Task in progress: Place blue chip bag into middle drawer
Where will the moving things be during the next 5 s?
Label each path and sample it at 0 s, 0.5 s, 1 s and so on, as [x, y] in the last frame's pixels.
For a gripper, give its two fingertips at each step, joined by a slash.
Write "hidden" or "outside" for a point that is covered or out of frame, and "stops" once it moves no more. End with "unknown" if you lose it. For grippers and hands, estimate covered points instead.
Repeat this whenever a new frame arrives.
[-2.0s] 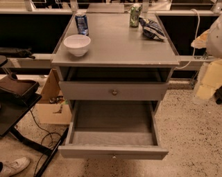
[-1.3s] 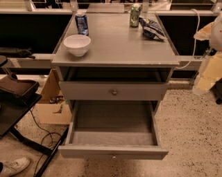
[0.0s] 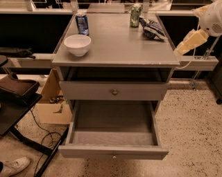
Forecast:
blue chip bag: [152, 29] [152, 29] [152, 29] [152, 29] [152, 29] [152, 29] [150, 30] [149, 30] [151, 27] [161, 21] [187, 9]
robot gripper: [194, 12]/[175, 54] [192, 12]/[173, 53] [181, 10]/[163, 47] [171, 8]/[150, 40] [166, 6]/[143, 36] [158, 13]/[139, 36] [150, 21]/[139, 34] [145, 27]/[142, 31] [148, 23]/[146, 25] [162, 13]/[159, 15] [191, 0]/[188, 1]

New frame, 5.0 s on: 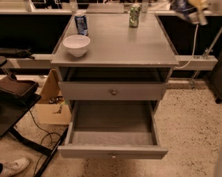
blue chip bag: [187, 9] hidden hidden hidden [217, 14] [210, 65] [191, 107] [182, 107] [148, 103] [134, 103] [132, 108]
robot gripper: [191, 0]/[188, 1] outside outside outside outside outside [203, 93]/[198, 99] [190, 92]/[186, 98] [152, 93]/[150, 97] [137, 94]/[135, 98] [133, 100]/[131, 103]

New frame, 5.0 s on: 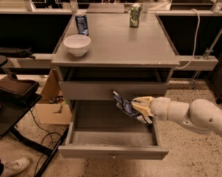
blue chip bag: [132, 108] [121, 114] [110, 120] [110, 120] [111, 121] [108, 132] stops
robot gripper: [133, 100]/[131, 103] [123, 105]/[121, 109] [111, 112]/[110, 115] [111, 113]/[109, 116] [111, 113]/[109, 117] [116, 108]/[106, 124] [119, 104]/[106, 130] [125, 103]/[114, 132] [132, 101]/[127, 138] [135, 92]/[134, 135] [143, 78]/[143, 129]

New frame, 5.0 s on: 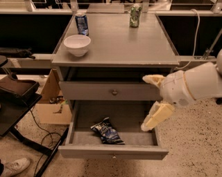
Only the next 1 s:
robot gripper: [143, 78]/[143, 129] [161, 66]/[153, 119] [170, 60]/[156, 111]

